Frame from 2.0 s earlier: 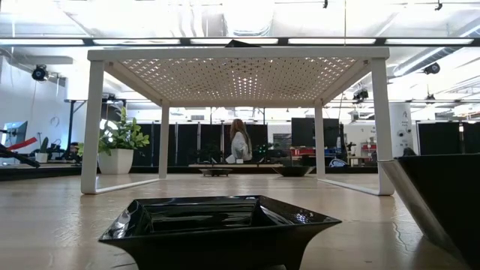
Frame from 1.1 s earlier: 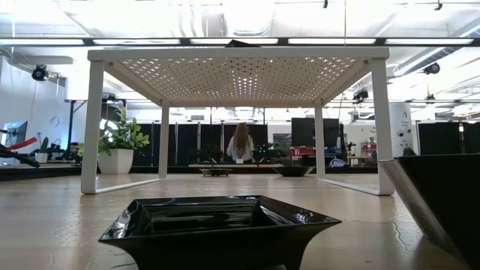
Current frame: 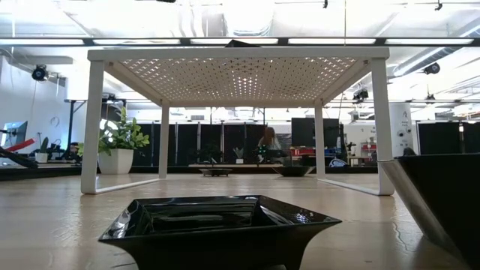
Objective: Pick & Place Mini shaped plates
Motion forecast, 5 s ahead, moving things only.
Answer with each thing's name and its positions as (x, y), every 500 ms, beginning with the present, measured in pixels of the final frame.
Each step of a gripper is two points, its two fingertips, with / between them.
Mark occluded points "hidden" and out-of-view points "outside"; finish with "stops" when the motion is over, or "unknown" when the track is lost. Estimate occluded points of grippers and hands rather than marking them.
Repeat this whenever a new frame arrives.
small black bowl: hidden hidden hidden (187, 22) (192, 21) (203, 16) (207, 15) (217, 16) (251, 22) (286, 29) (285, 34)
robot's left gripper: outside (169, 1)/(169, 1) (172, 1)/(172, 1) (175, 2)/(175, 2) (178, 2)/(178, 2) outside outside outside outside stops
robot's right gripper: outside outside outside (221, 2)/(223, 0) (218, 6)/(220, 5) (219, 12)/(221, 11) (220, 12)/(220, 12) (230, 15)/(230, 15) (268, 14)/(268, 14) (302, 32)/(302, 32) (307, 40)/(308, 40)

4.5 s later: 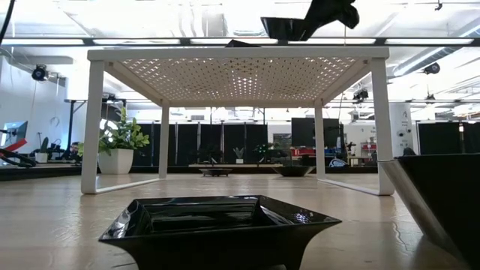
small black bowl: (286, 29) (285, 34) (285, 39) (286, 46) hidden hidden hidden hidden hidden hidden hidden
robot's right gripper: (302, 32)/(302, 32) (307, 40)/(308, 40) (308, 59)/(308, 60) (307, 59)/(308, 60) (303, 55)/(310, 61) (305, 31)/(308, 35) (317, 16)/(317, 16) (342, 30)/(342, 30) (345, 32)/(345, 32) (347, 35)/(347, 35) (345, 31)/(345, 31)

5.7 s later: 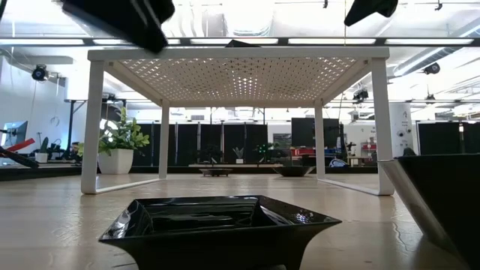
black square mini plate: (220, 232) (220, 232) (212, 225) (204, 218) (197, 211) (151, 9) hidden (246, 41) (243, 43) stops
robot's left gripper: (159, 35)/(144, 21) (167, 117)/(156, 109) (184, 172)/(180, 169) (176, 201)/(173, 198) (180, 158)/(180, 158) outside outside (225, 33)/(225, 33) (223, 38)/(223, 37) (221, 42)/(221, 41) (219, 45)/(222, 38)

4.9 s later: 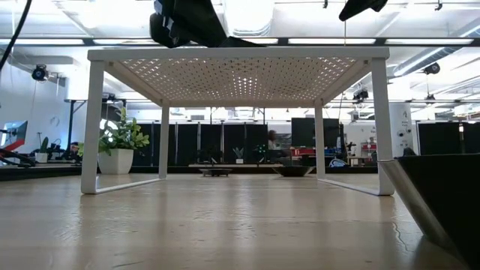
robot's left gripper: (219, 45)/(222, 40) (228, 17)/(230, 10) outside outside outside outside outside stops
robot's right gripper: (342, 19)/(342, 19) (348, 9)/(348, 9) outside (348, 31)/(348, 31) (335, 78)/(335, 78) (333, 119)/(333, 119) (319, 142)/(319, 142) (310, 151)/(312, 152) (309, 160)/(311, 161) (310, 170)/(311, 171) (311, 169)/(311, 169)

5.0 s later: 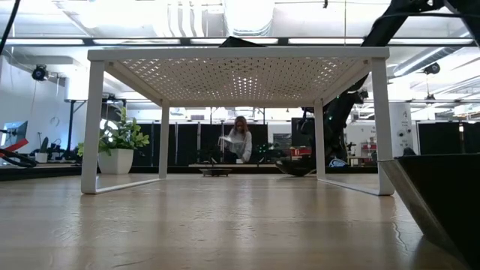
black oval mini plate: (295, 168) (299, 140) hidden hidden hidden (285, 36) (285, 36) (285, 36) (283, 37) (282, 38) (270, 39)
robot's left gripper: outside outside outside outside outside (266, 3)/(271, 2) (262, 13)/(267, 13) (261, 22)/(266, 22) (258, 30)/(263, 30) stops
robot's right gripper: (311, 169)/(311, 169) (318, 139)/(318, 139) (331, 91)/(331, 91) (323, 58)/(323, 58) (308, 39)/(308, 39) (303, 43)/(303, 43) (301, 45)/(301, 45) (301, 44)/(301, 44) stops

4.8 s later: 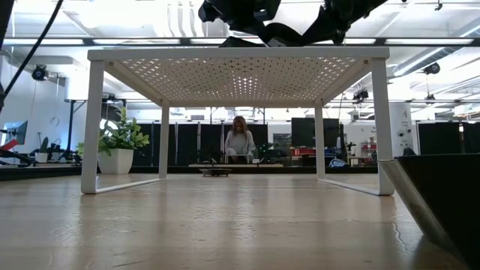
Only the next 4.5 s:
black oval mini plate: (282, 38) (252, 40) (223, 43) (193, 45) (192, 49) hidden hidden hidden hidden hidden
robot's left gripper: (260, 30)/(260, 30) (258, 29)/(258, 29) (216, 28)/(216, 28) (181, 39)/(181, 39) (185, 49)/(185, 49) (181, 57)/(181, 57) (178, 63)/(182, 61) (173, 46)/(178, 43) (169, 32)/(172, 29) (169, 24)/(172, 21)
robot's right gripper: (300, 42)/(300, 43) (301, 26)/(301, 30) outside outside outside outside outside outside outside/(325, 1) outside

